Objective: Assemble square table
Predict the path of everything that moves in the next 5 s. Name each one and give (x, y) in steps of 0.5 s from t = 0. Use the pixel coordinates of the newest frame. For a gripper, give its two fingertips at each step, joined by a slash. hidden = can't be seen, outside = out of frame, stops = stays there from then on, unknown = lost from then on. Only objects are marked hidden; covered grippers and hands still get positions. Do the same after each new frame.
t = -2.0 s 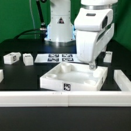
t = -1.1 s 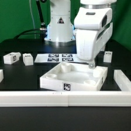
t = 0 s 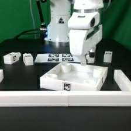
white square tabletop: (76, 77) (76, 76) (76, 76) (76, 75) (78, 76) (88, 78) (90, 80) (93, 82) stops
gripper: (85, 63)/(92, 56) (78, 70)/(85, 64) (80, 68)/(83, 66) (81, 67)/(82, 67) (81, 67)/(81, 67) (83, 69)/(83, 68) (80, 70)/(80, 69) (83, 73)/(83, 72) (83, 74)/(82, 71) (83, 77)/(81, 69) (83, 77)/(81, 69)

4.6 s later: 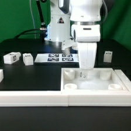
gripper: (83, 77)/(81, 69) (83, 74)/(82, 67) (85, 57)/(93, 52) (84, 55)/(98, 52) (89, 53)/(108, 51) (95, 51)/(114, 50) (94, 49)/(113, 49) (98, 50)/(116, 50) (102, 51)/(120, 52) (103, 52)/(121, 53) (103, 56)/(120, 57)

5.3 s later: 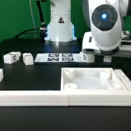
white table leg: (108, 57) (109, 56) (109, 54) (107, 41) (108, 40) (106, 34) (108, 34) (109, 35) (109, 35) (110, 42) (112, 50)
gripper: (102, 56)/(118, 57) (106, 56)/(114, 57) (106, 56)/(114, 57) (101, 44)/(109, 44) (104, 38)/(112, 37) (98, 24)/(109, 22) (102, 26)/(112, 23) (102, 20)/(113, 18) (105, 21)/(117, 18) (105, 30)/(117, 29) (110, 37)/(122, 35)

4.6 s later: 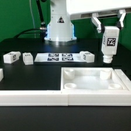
white table leg: (110, 44) (112, 51) (115, 59) (117, 66) (117, 70) (117, 74) (117, 74) stops
gripper: (104, 31)/(116, 29) (111, 39)/(123, 38) (113, 47)/(125, 46) (111, 55)/(123, 53) (111, 59)/(123, 58) (111, 63)/(123, 61) (104, 63)/(130, 61) (104, 63)/(130, 61) (109, 63)/outside (97, 68)/(123, 66) (102, 69)/(130, 67)

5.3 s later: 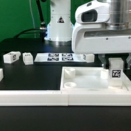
white table leg: (116, 74) (117, 74) (118, 75) (118, 75) (118, 75) (118, 75) (118, 75) (117, 75) (116, 75) (118, 75) (119, 76)
gripper: (106, 68)/(126, 68) (110, 67)/(123, 69) (115, 66)/(121, 71) (114, 65)/(121, 72) (109, 65)/(130, 72) (109, 67)/outside (107, 70)/outside (106, 71)/(124, 70) (110, 71)/(122, 71) (111, 70)/(120, 73) (113, 69)/(118, 74)

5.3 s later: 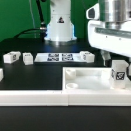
white table leg: (119, 76) (119, 76) (119, 76) (119, 76) (118, 76) (117, 76) (119, 76) (119, 76) (118, 76) (117, 76) (115, 76)
gripper: (110, 67)/(127, 74) (107, 68)/outside (111, 72)/outside (114, 72)/outside (111, 72)/(123, 74) (111, 71)/(117, 73) (114, 68)/(130, 73) (112, 68)/outside (107, 72)/outside (103, 73)/(124, 70) (108, 72)/(120, 71)

